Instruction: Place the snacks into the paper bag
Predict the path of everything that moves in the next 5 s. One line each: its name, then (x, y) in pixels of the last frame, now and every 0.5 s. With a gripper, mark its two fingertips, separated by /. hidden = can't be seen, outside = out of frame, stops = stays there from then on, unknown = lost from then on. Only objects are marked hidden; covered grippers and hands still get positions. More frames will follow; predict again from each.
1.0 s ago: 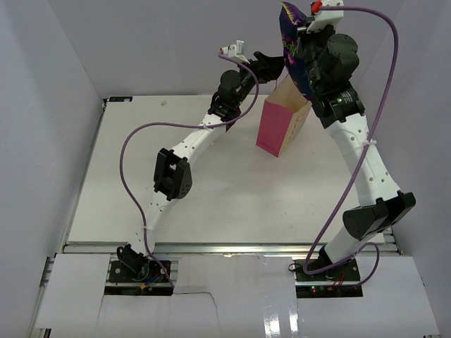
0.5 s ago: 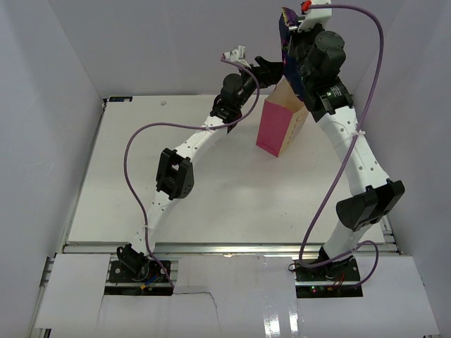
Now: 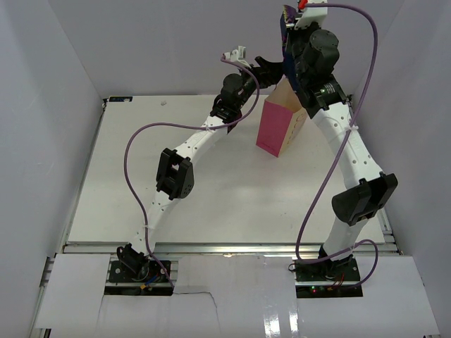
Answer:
purple snack bag: (296, 53) (297, 53) (298, 55) (296, 57) (293, 73) (290, 98) stops
yellow candy packet: hidden hidden hidden hidden hidden hidden hidden (211, 130) (211, 130) (209, 130) (217, 115)
robot's left gripper: (272, 66)/(287, 63) (272, 66)/(287, 63) (273, 66)/(287, 63) (273, 66)/(288, 64) (273, 68)/(288, 65) (273, 69)/(288, 67) (270, 71)/(286, 72) (165, 108)/(189, 109) (144, 175)/(164, 167) (145, 185)/(164, 174) (145, 182)/(164, 172)
robot's right gripper: (295, 21)/(295, 21) (298, 21)/(298, 21) (300, 22)/(301, 22) (301, 29)/(301, 29) (299, 34)/(300, 34) (302, 25)/(306, 25) (263, 37)/(290, 18) (238, 92)/(254, 75) (202, 129)/(222, 129) (204, 130)/(214, 131) (205, 132)/(205, 132)

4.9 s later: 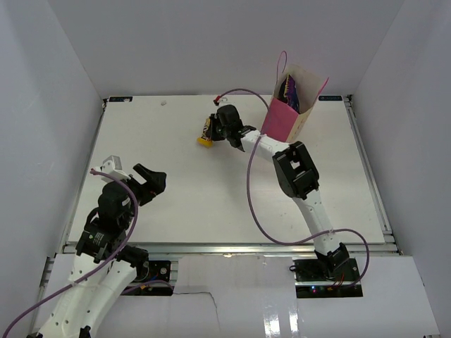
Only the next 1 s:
yellow candy packet: (207, 131) (239, 81) hidden
robot's left gripper: (145, 184)/(164, 173) (150, 175)/(170, 168) (165, 167)/(185, 164)
robot's right gripper: (207, 133)/(207, 133) (262, 74)/(262, 73) (296, 85)/(300, 83)

